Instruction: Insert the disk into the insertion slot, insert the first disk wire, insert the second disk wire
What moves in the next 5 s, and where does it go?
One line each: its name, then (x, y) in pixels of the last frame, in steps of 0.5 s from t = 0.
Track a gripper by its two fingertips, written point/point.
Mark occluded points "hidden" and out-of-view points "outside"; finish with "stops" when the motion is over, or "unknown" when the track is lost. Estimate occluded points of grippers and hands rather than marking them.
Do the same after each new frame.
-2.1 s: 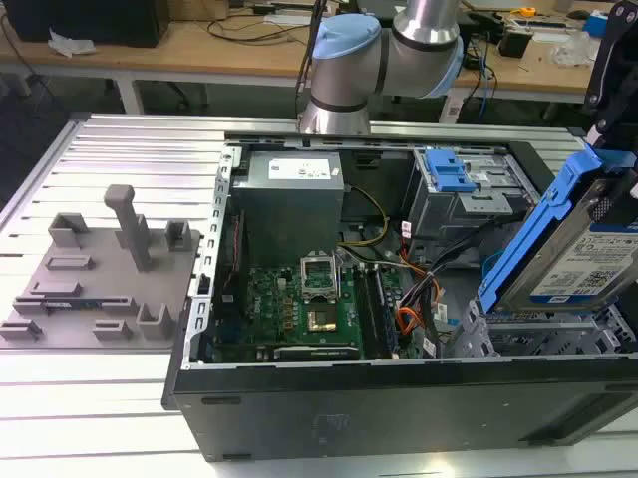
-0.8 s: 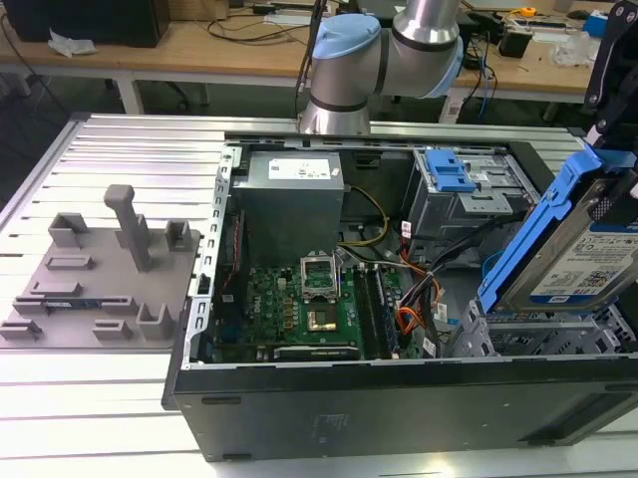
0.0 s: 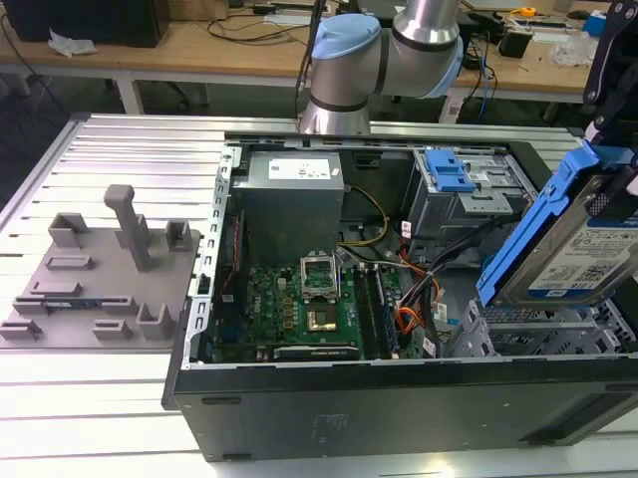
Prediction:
hard disk in blue caddy: (586, 236) (583, 229) (592, 229) (597, 231) (597, 233) (598, 233) (599, 234) (599, 234) (600, 234) (594, 228) (587, 222)
gripper: (583, 181)/(605, 210) (582, 178)/(603, 207) (590, 178)/(612, 207) (592, 178)/(614, 207) (593, 182)/(616, 210) (593, 183)/(616, 212) (597, 184)/(620, 212) (597, 184)/(619, 213) (596, 184)/(618, 212) (588, 176)/(610, 203) (583, 170)/(604, 195)

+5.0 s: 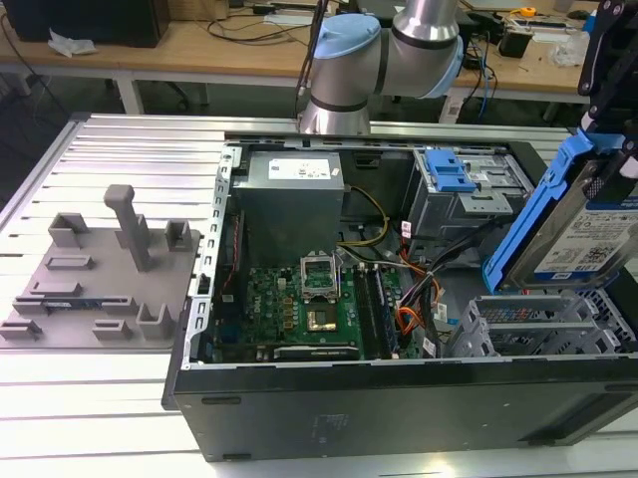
hard disk in blue caddy: (587, 222) (587, 223) (587, 224) (585, 226) (585, 229) (585, 231) (584, 232) (583, 235) (582, 237) (582, 240) (581, 243)
gripper: (583, 170)/(604, 195) (584, 170)/(605, 196) (583, 172)/(604, 197) (581, 175)/(601, 201) (581, 178)/(601, 204) (580, 182)/(600, 207) (579, 183)/(599, 208) (578, 185)/(598, 211) (577, 187)/(597, 213) (575, 191)/(595, 217) (574, 195)/(594, 221)

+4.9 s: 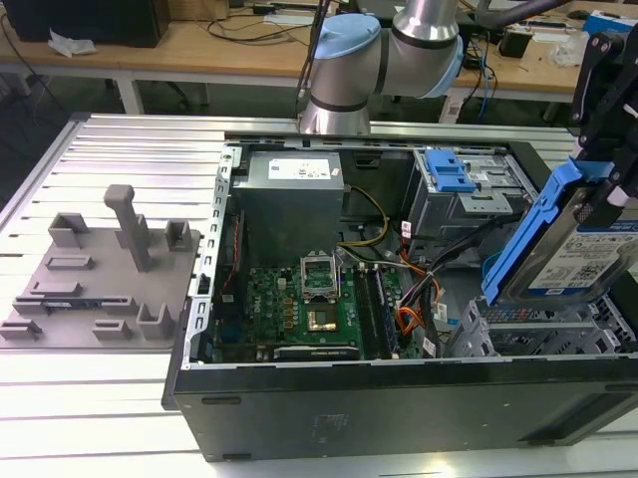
hard disk in blue caddy: (581, 242) (581, 246) (580, 249) (579, 252) (576, 256) (573, 262) (570, 267) (566, 273) (561, 279) (557, 286) (528, 325)
gripper: (574, 194)/(594, 220) (575, 198)/(594, 224) (574, 202)/(593, 228) (572, 206)/(591, 232) (571, 209)/(589, 235) (567, 214)/(586, 240) (562, 221)/(580, 248) (557, 230)/(573, 256) (552, 238)/(568, 264) (547, 246)/(563, 272) (544, 244)/(564, 277)

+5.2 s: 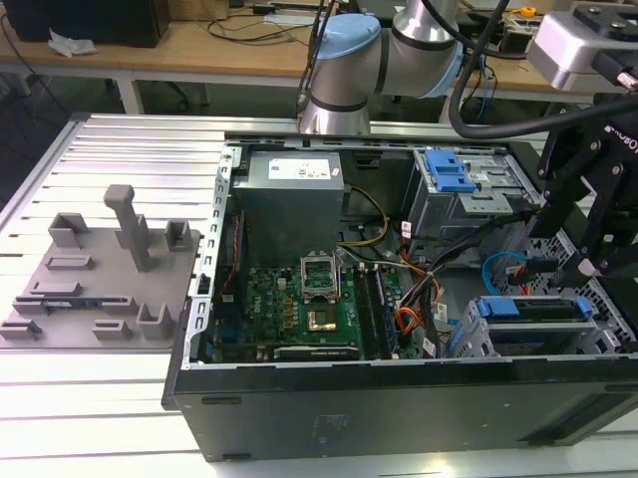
gripper: (543, 240)/(566, 279) (542, 238)/(569, 282) (542, 238)/(569, 283) (543, 238)/(570, 283) (543, 239)/(570, 284) (540, 236)/(568, 278) (527, 216)/(554, 252) (513, 190)/(536, 220) (521, 186)/(545, 214) (536, 198)/(564, 224) (545, 207)/(577, 231)

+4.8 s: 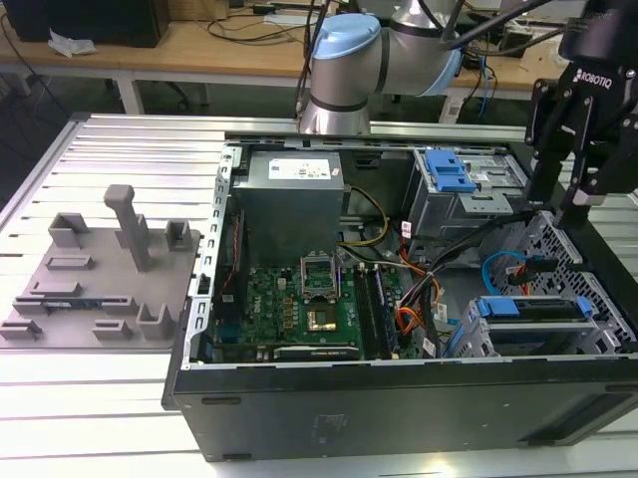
gripper: (541, 204)/(572, 229) (550, 209)/(582, 233) (560, 214)/(591, 239) (558, 229)/(590, 256) (564, 237)/(596, 263) (564, 234)/(595, 259) (555, 237)/(581, 261) (553, 239)/(578, 261) (549, 245)/(574, 266) (548, 248)/(574, 268) (545, 254)/(566, 270)

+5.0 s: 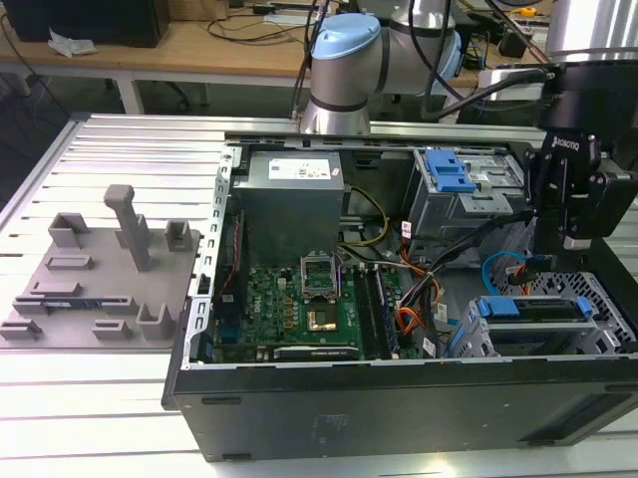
gripper: (545, 254)/(566, 270) (546, 252)/(558, 261) (545, 253)/(557, 261) (545, 253)/(557, 262) (545, 255)/(557, 264) (543, 256)/(555, 264) stops

